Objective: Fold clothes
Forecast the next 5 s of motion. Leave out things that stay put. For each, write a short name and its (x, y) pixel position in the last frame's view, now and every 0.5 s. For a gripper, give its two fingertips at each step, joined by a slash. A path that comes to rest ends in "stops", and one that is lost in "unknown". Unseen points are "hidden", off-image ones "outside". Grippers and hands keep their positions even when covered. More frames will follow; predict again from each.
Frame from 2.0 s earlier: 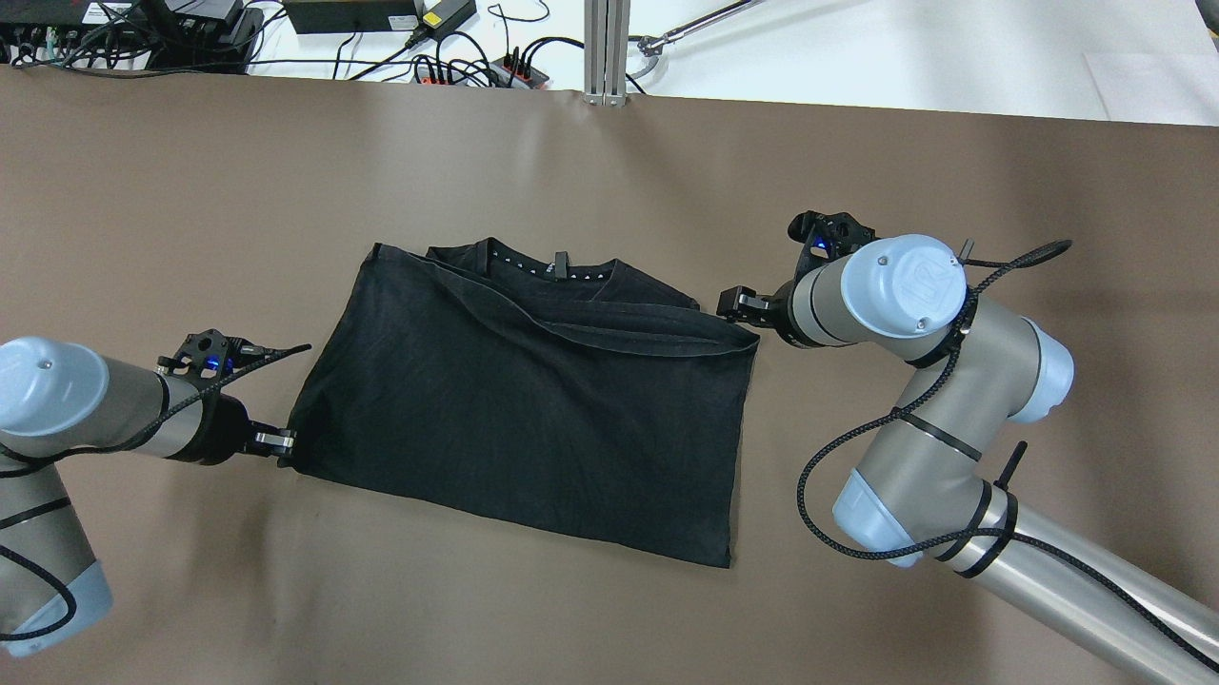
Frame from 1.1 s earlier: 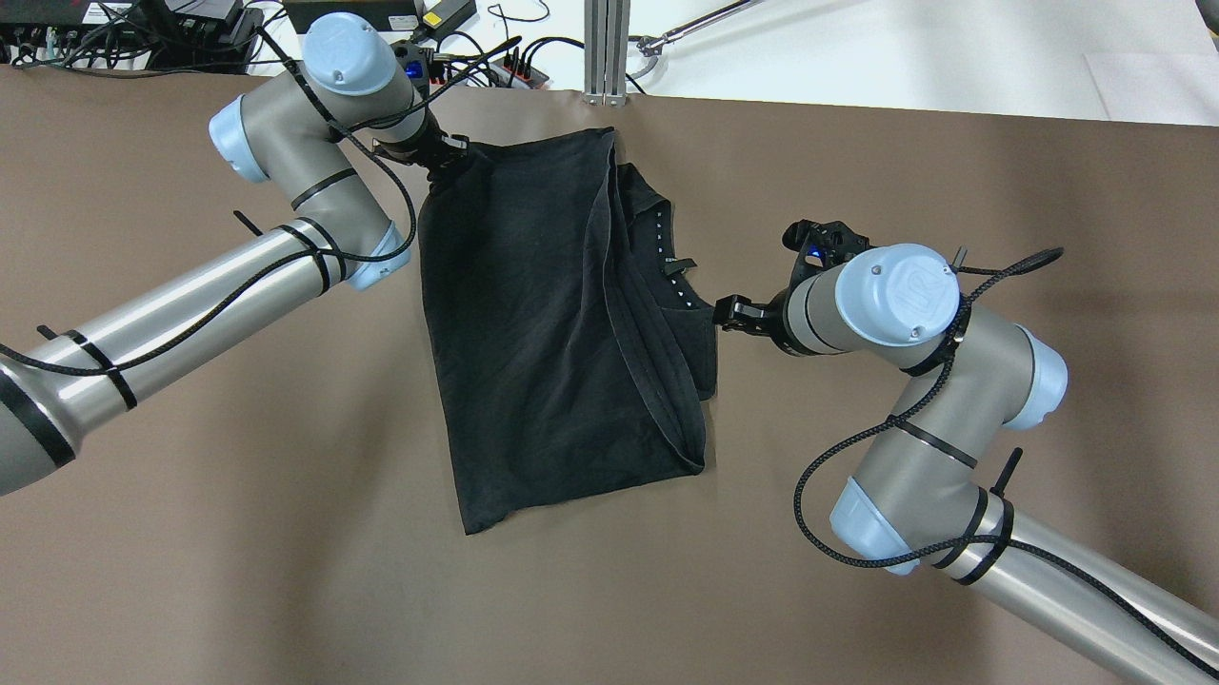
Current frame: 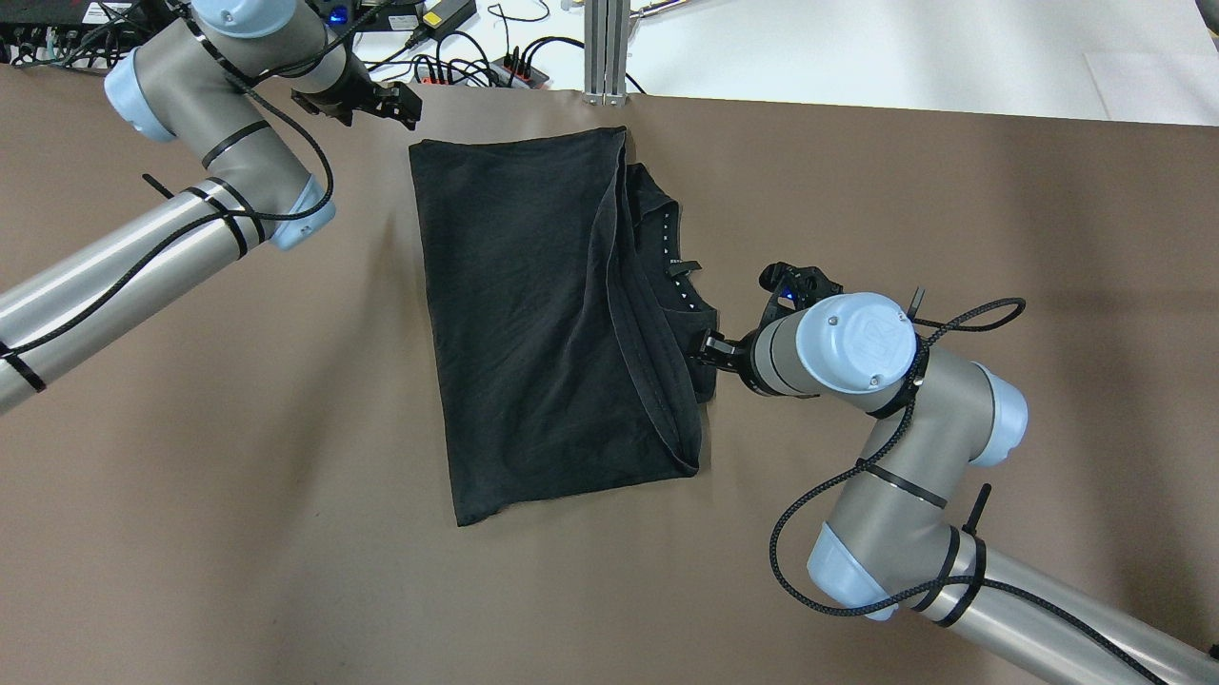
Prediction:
black T-shirt: (556, 323) (556, 323) (556, 323) (556, 323) (556, 323) (559, 328) (568, 345) (569, 363) (570, 375) stops
robot's left gripper: (351, 122)/(409, 126) (334, 134)/(392, 138) (327, 143)/(385, 147) (326, 144)/(384, 148) (321, 148)/(379, 152) (319, 152)/(377, 156) stops
robot's right gripper: (703, 362)/(763, 386) (685, 380)/(736, 413) (681, 366)/(722, 395) (672, 372)/(711, 398) (666, 396)/(688, 412) (693, 409)/(695, 411) (671, 452)/(673, 454) (672, 483)/(674, 484) (660, 465)/(689, 481) (635, 455)/(700, 477) (649, 485)/(695, 486)

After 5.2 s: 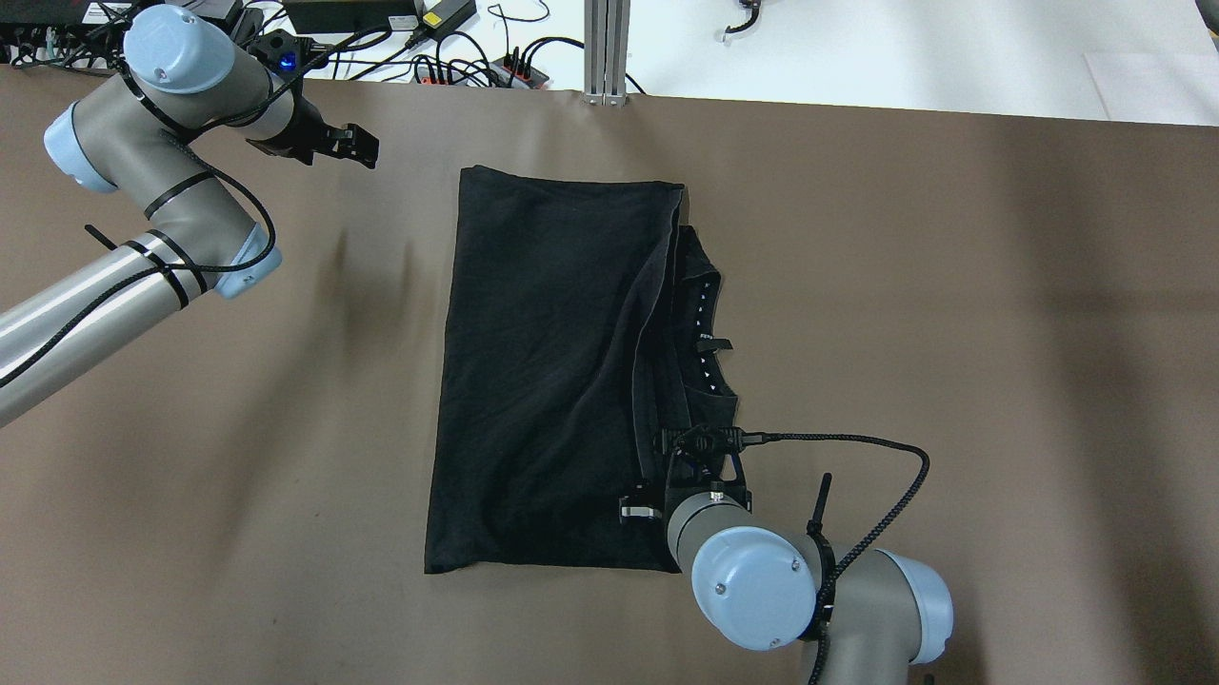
robot's left gripper: (315, 159)/(373, 163) (316, 162)/(373, 166) (321, 168)/(378, 172) (321, 168)/(378, 172) (321, 168)/(378, 172) (321, 168)/(378, 172) (325, 165)/(382, 169) (327, 187)/(385, 183) (325, 284)/(381, 267) (320, 405)/(374, 371) (355, 484)/(406, 445)
robot's right gripper: (642, 488)/(685, 485) (643, 497)/(676, 489) (653, 496)/(669, 492) (663, 493)/(664, 493) (693, 499)/(693, 499) (706, 535)/(707, 535) (685, 497)/(714, 496) (667, 430)/(736, 447) (670, 410)/(735, 436) stops

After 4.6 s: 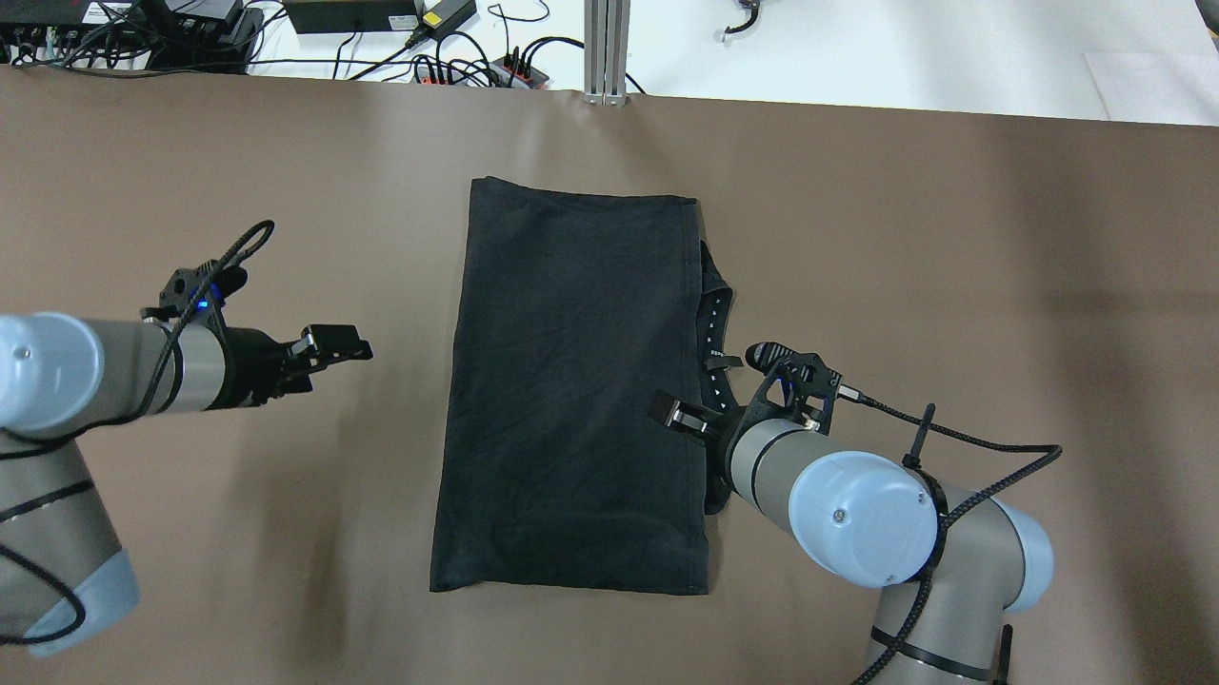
robot's left gripper: (330, 427)/(382, 391) (359, 497)/(410, 459) (379, 538)/(431, 504) (402, 572)/(453, 537) (424, 578)/(474, 541) (425, 578)/(474, 542) (433, 584)/(478, 551) (449, 573)/(465, 562) (453, 568)/(457, 566) stops
robot's right gripper: (665, 403)/(729, 432) (665, 403)/(729, 432) (667, 405)/(731, 435) (665, 409)/(729, 439) (665, 410)/(729, 440) (663, 410)/(726, 439) (662, 410)/(724, 439) (662, 410)/(724, 439) (671, 424)/(733, 452) (677, 487)/(735, 514) (683, 494)/(727, 521)

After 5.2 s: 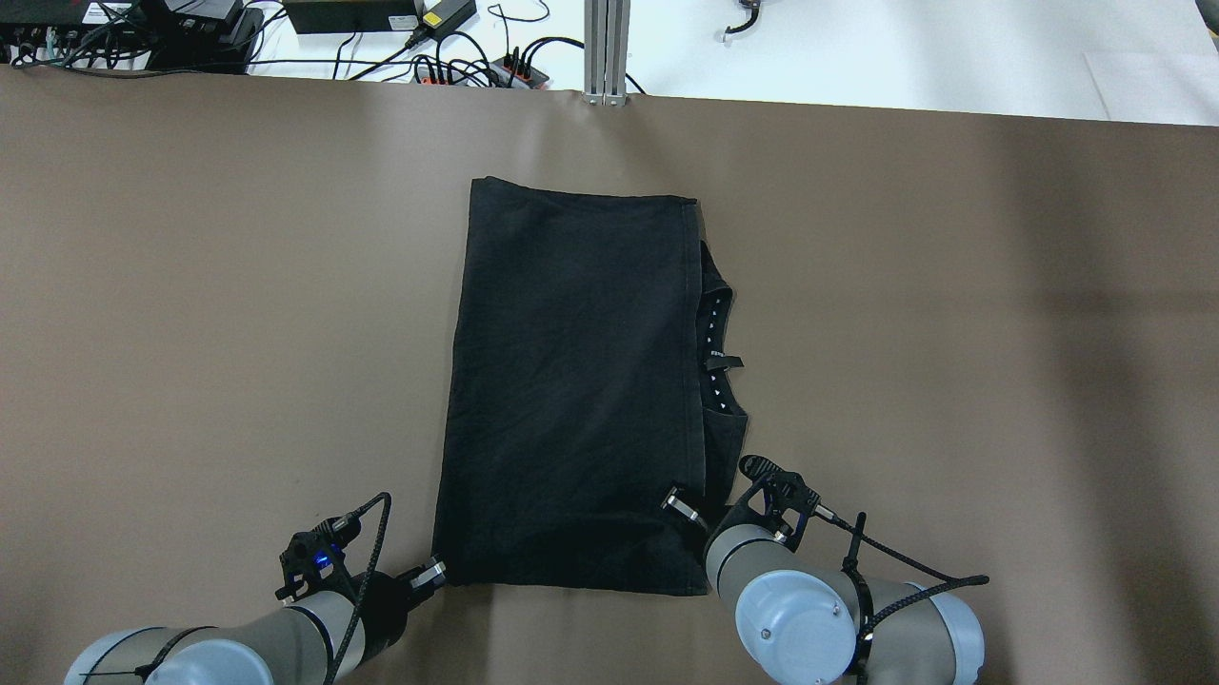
black T-shirt: (583, 394) (583, 394) (583, 392) (585, 394) (599, 401) (606, 389) (605, 364) (608, 354) (608, 345) stops
robot's left gripper: (453, 567)/(455, 566) (455, 566)/(457, 565) (460, 560)/(462, 559) (452, 566)/(454, 564) (431, 512)/(434, 511) (451, 374)/(453, 373) (490, 272)/(493, 270) (486, 228)/(488, 227) (490, 218)/(521, 208) (477, 214)/(538, 194) (474, 215)/(535, 195)
robot's right gripper: (680, 492)/(719, 518) (687, 497)/(704, 509) (687, 497)/(689, 499) (682, 542)/(684, 543) (700, 533)/(703, 535) (714, 407)/(717, 409) (709, 359)/(712, 361) (702, 324)/(705, 325) (687, 286)/(714, 301) (654, 272)/(701, 311) (656, 343)/(679, 365)

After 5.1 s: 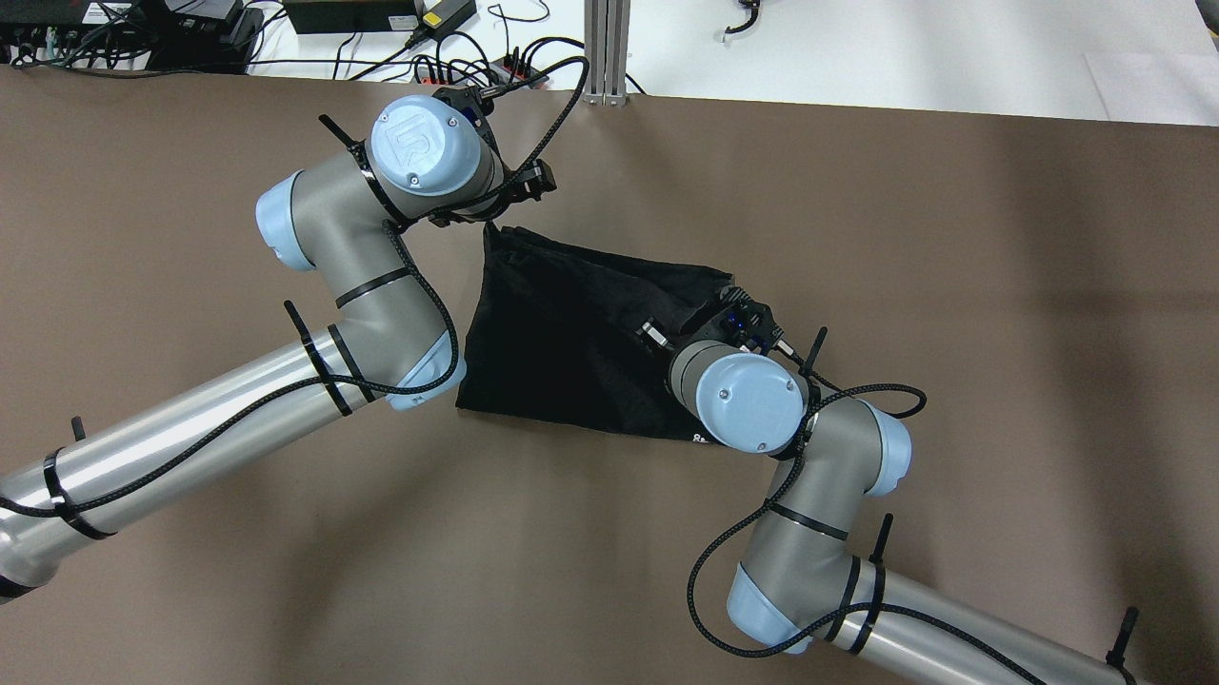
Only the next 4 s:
black T-shirt: (609, 341) (609, 341) (609, 339) (615, 323) stops
robot's left gripper: (473, 216)/(534, 195) (467, 219)/(527, 199) (467, 217)/(528, 197) (464, 218)/(525, 198) (460, 221)/(520, 202) (397, 239)/(459, 222) (162, 213)/(234, 216) outside outside
robot's right gripper: (655, 347)/(677, 368) (667, 338)/(669, 339) (687, 264)/(688, 266) (723, 215)/(726, 217) (700, 193)/(739, 215) (742, 225)/(803, 239) (932, 243)/(1003, 228) outside outside

